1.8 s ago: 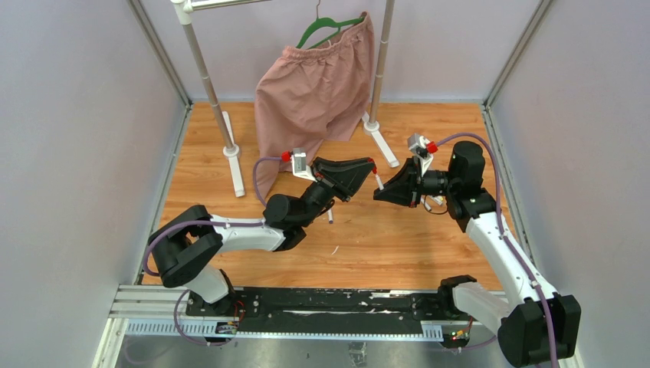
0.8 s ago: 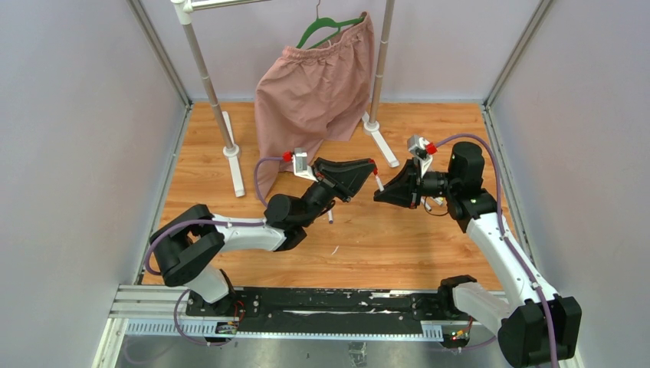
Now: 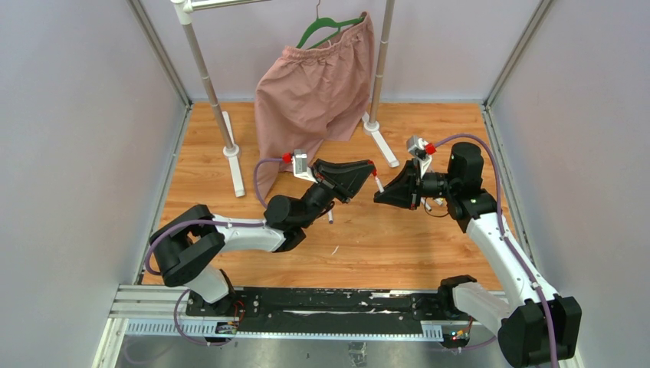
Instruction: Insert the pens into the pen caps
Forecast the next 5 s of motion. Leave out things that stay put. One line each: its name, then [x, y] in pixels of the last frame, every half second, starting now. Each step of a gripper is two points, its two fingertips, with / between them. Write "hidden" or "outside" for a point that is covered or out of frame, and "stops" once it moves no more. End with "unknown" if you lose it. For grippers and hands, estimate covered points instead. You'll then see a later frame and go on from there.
red pen cap: [374, 170] [371, 170] [370, 170] [371, 168] [371, 167] [371, 167] [373, 169] [373, 172] [376, 178] [374, 192] [372, 185]
white pen with red tip: [380, 186] [380, 186] [380, 186] [380, 184] [379, 184] [379, 184] [379, 184] [379, 186] [381, 191] [379, 204] [379, 197]
robot's left gripper: [371, 162]/[373, 164] [368, 163]/[370, 165] [368, 163]/[369, 165] [369, 162]/[370, 164] [367, 159]/[368, 161] [368, 159]/[370, 160] [371, 161]/[372, 163] [371, 165]/[372, 167] [375, 172]/[377, 174] [375, 192]/[376, 193] [362, 193]/[366, 198]
robot's right gripper: [374, 196]/[374, 196] [374, 196]/[374, 195] [374, 195]/[374, 194] [374, 193]/[374, 193] [373, 194]/[373, 193] [373, 194]/[373, 193] [373, 193]/[373, 193] [373, 194]/[373, 193] [373, 200]/[374, 199] [376, 216]/[377, 216] [373, 205]/[373, 204]

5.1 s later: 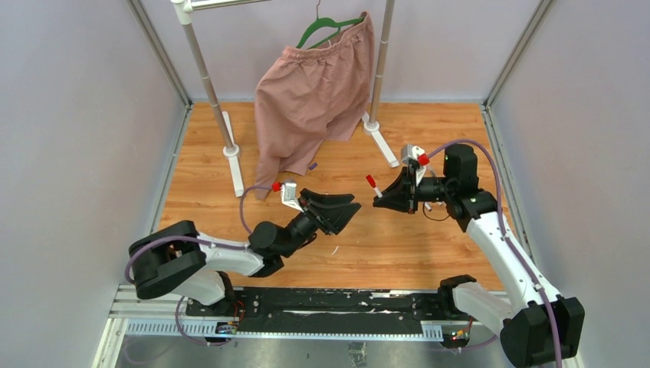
red pen cap: [371, 181] [379, 183] [388, 185] [397, 188] [399, 190] [399, 190] [399, 190] hidden hidden hidden [399, 190]
white pen with red tip: [379, 193] [388, 194] [397, 194] [406, 199] stops
robot's left gripper: [353, 195]/[359, 203] [316, 191]/[336, 207] [303, 198]/[328, 213] [300, 198]/[326, 213] [300, 198]/[326, 213] [306, 193]/[334, 207] [322, 190]/[347, 196] [329, 198]/[345, 200] [325, 205]/[334, 205] [331, 205]/[334, 205] [333, 205]/[335, 205]
robot's right gripper: [373, 201]/[373, 200] [388, 192]/[388, 191] [401, 200]/[402, 198] [410, 205]/[413, 203] [413, 206]/[419, 200] [406, 186]/[413, 179] [388, 185]/[393, 177] [387, 185]/[392, 176] [387, 184]/[393, 175] stops

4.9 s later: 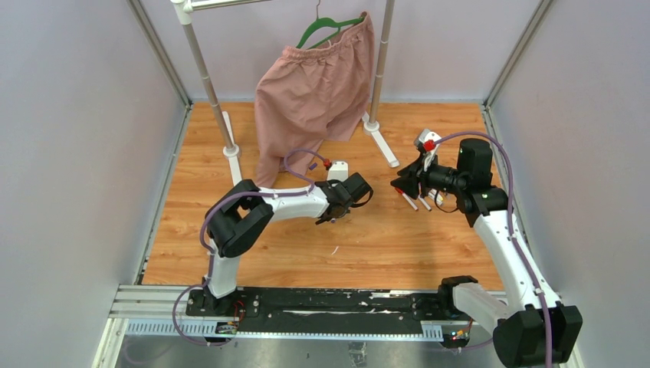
white pen with purple tip: [331, 207] [331, 207] [339, 201] [347, 194] [358, 185] [360, 185] [360, 192] [360, 198] stops
robot's left gripper: [332, 205]/[335, 205] [333, 205]/[335, 205] [333, 200]/[336, 200] [345, 192]/[348, 192] [357, 185]/[359, 185] [360, 183]/[361, 183] [345, 191]/[356, 200] [356, 188]/[364, 197] [364, 191]/[365, 192] [360, 196]/[360, 197] [360, 190]/[361, 191]
robot's right gripper: [391, 181]/[397, 173] [390, 183]/[396, 174] [383, 191]/[388, 183] [365, 204]/[369, 194] [353, 205]/[358, 198] [355, 200]/[355, 200] [357, 205]/[357, 203] [359, 213]/[359, 212] [360, 215]/[360, 214] [358, 211]/[358, 200] [356, 209]/[356, 202]

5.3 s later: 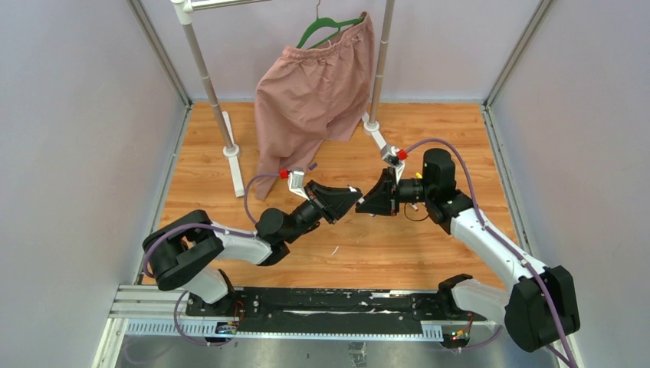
purple pen cap: [313, 166] [313, 166] hidden hidden hidden hidden hidden hidden [304, 213] [306, 219] [307, 219]
robot's left gripper: [360, 190]/[361, 192] [331, 182]/[342, 189] [313, 167]/[330, 174] [314, 167]/[322, 172] [312, 168]/[319, 172] [310, 161]/[318, 166] [312, 163]/[317, 167] [311, 176]/[313, 178] [306, 212]/[309, 214] stops
robot's right gripper: [355, 207]/[356, 206] [359, 209]/[359, 207] [364, 205]/[364, 204] stops

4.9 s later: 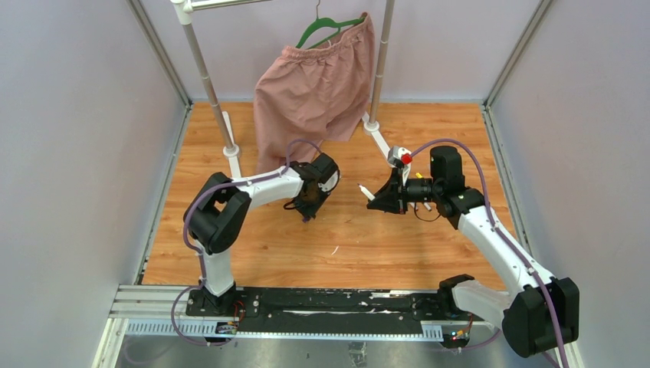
purple pen cap: [307, 219] hidden [333, 189] [337, 175] [344, 174] [348, 176] [349, 177] [351, 178] [353, 179] stops
robot's left gripper: [306, 217]/[307, 218] [314, 203]/[315, 204] [332, 185]/[332, 185] [336, 172]/[336, 172] [343, 171]/[343, 171] [347, 173]/[346, 173] [349, 173]/[349, 173] [349, 174]/[349, 174] [353, 177]/[353, 176] [356, 179]/[356, 179] [358, 180]/[358, 180]

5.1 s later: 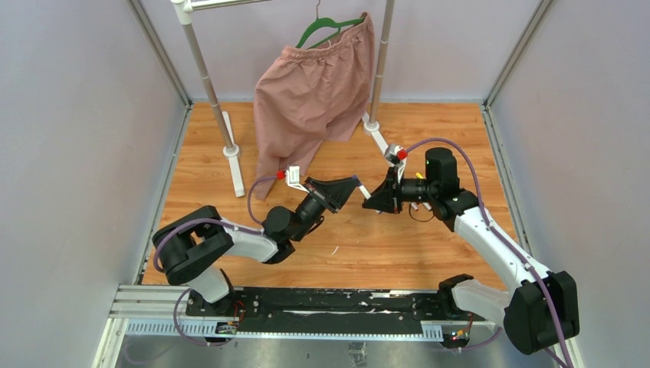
robot's left gripper: [358, 180]/[359, 180] [355, 185]/[356, 185] [355, 185]/[356, 186] [359, 185]/[361, 185] [360, 187]/[365, 188] [358, 189]/[366, 192] [359, 203]/[368, 208] [339, 193]/[352, 210] [338, 182]/[349, 194] [355, 185]/[360, 192] [357, 185]/[360, 189]

